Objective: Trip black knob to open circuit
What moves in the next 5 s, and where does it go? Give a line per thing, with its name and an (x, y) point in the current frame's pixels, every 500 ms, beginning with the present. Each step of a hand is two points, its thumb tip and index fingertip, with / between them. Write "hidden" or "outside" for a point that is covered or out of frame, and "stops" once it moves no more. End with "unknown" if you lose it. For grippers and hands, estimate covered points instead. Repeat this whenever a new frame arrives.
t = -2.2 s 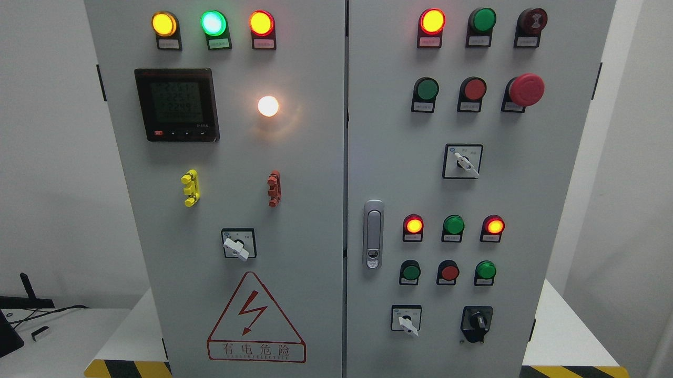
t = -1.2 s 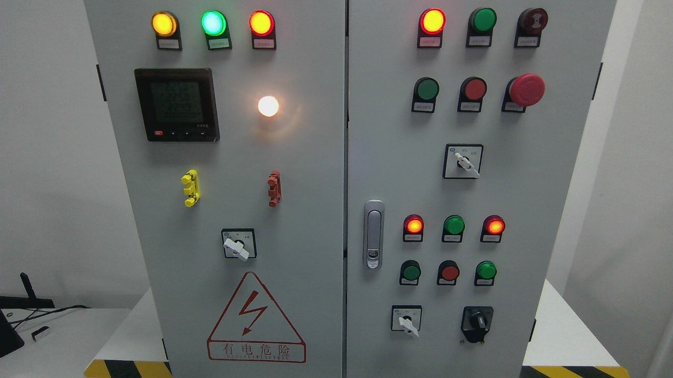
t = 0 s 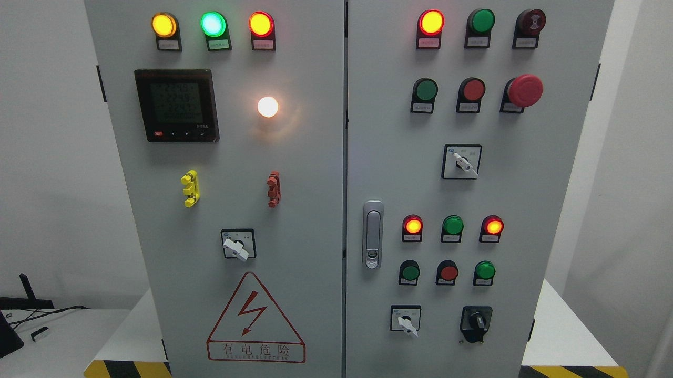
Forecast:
right robot hand: outside outside outside outside outside outside outside (519, 370)/(524, 357) (505, 359)/(509, 348) (489, 347)/(493, 340) (480, 343)/(484, 337)

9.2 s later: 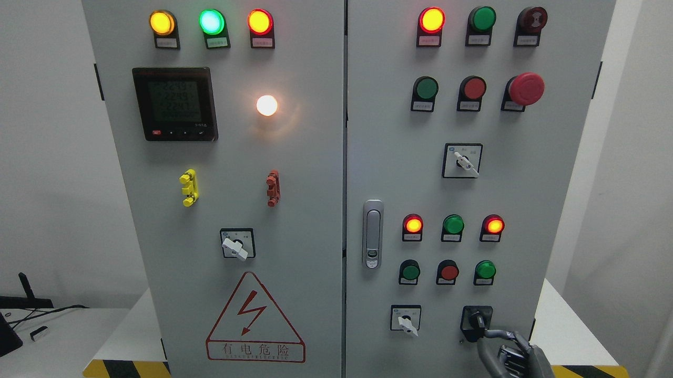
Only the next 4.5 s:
right robot hand: (481, 339)/(485, 333) (472, 339)/(477, 335) (464, 340)/(469, 336) (455, 340)/(461, 338) (456, 341)/(461, 339) (459, 343)/(464, 340) (467, 348)/(471, 343) (472, 351)/(476, 344) (493, 373)/(496, 366) outside

